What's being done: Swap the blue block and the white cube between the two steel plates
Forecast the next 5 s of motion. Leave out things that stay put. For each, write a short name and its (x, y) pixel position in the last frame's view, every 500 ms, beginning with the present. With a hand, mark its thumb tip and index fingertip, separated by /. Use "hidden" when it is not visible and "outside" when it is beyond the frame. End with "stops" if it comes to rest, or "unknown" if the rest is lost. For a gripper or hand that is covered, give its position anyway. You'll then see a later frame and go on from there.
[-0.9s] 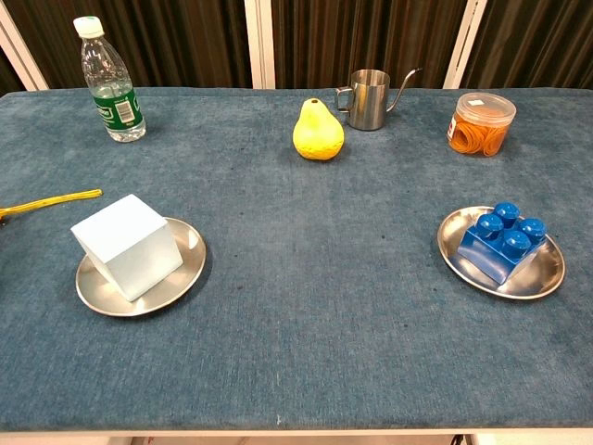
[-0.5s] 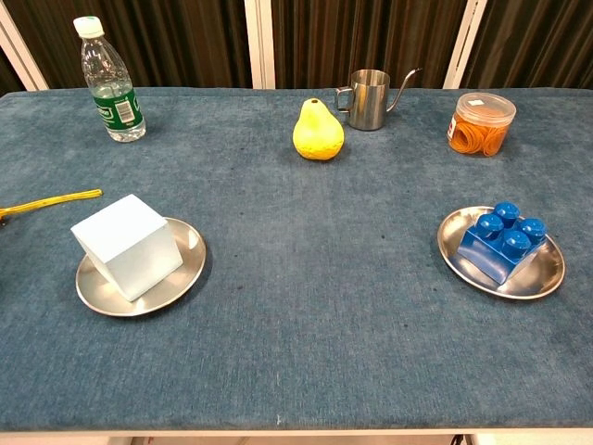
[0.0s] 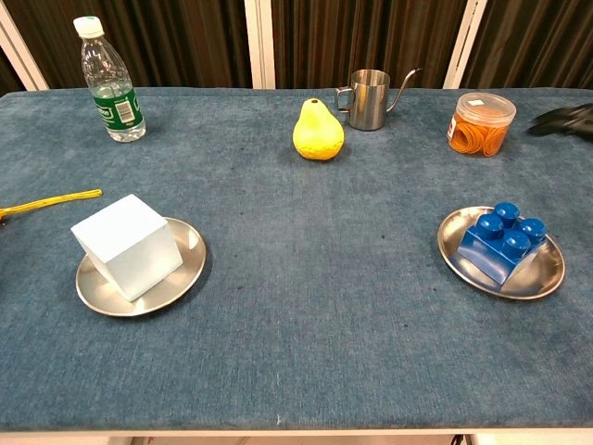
blue toy block: (501, 244) (501, 244) (499, 236) (435, 200) (348, 192) (315, 193) stops
white cube: (128, 248) (128, 248) (128, 248) (128, 248) (128, 248) (128, 248) (128, 248) (128, 248) (152, 235) (278, 248) (357, 246)
left robot hand: outside outside outside outside outside outside (0, 227)/(63, 141) (103, 278)/(173, 192) (141, 265)/(194, 197) (269, 277)/(314, 203) (343, 282)/(395, 193)
right robot hand: (591, 218)/(528, 132) (541, 255)/(473, 171) (516, 263)/(463, 202) (452, 228)/(407, 174) (365, 213)/(318, 155) (395, 202)/(336, 114) (591, 148)/(539, 50) outside outside outside outside

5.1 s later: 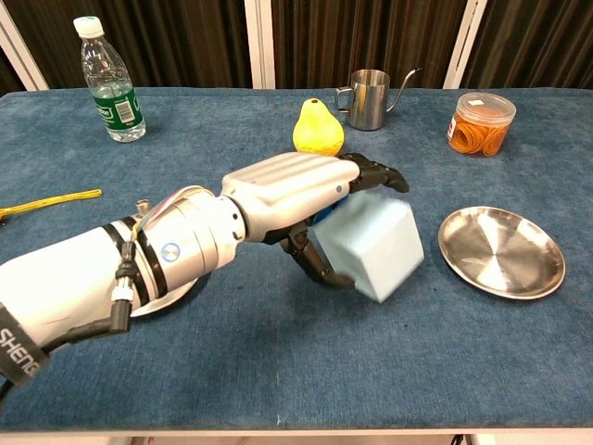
blue toy block: (316, 191) (316, 191) (316, 191) (315, 188) (315, 194) (280, 172) (169, 222) (164, 243) (162, 248) stops
white cube: (370, 245) (395, 261) (395, 261) (395, 261) (395, 261) (395, 261) (395, 261) (395, 261) (395, 261) (393, 256) (411, 235)
left robot hand: (355, 283)/(408, 190) (368, 232)/(425, 109) (313, 188)/(349, 93) (319, 213)/(352, 128) (302, 222)/(326, 164) (270, 206)/(292, 133) (158, 253)/(189, 193) (127, 271)/(181, 193) (96, 269)/(169, 166) outside outside
right robot hand: outside outside outside outside outside outside outside outside outside (460, 284)/(388, 202) (396, 263)/(374, 238)

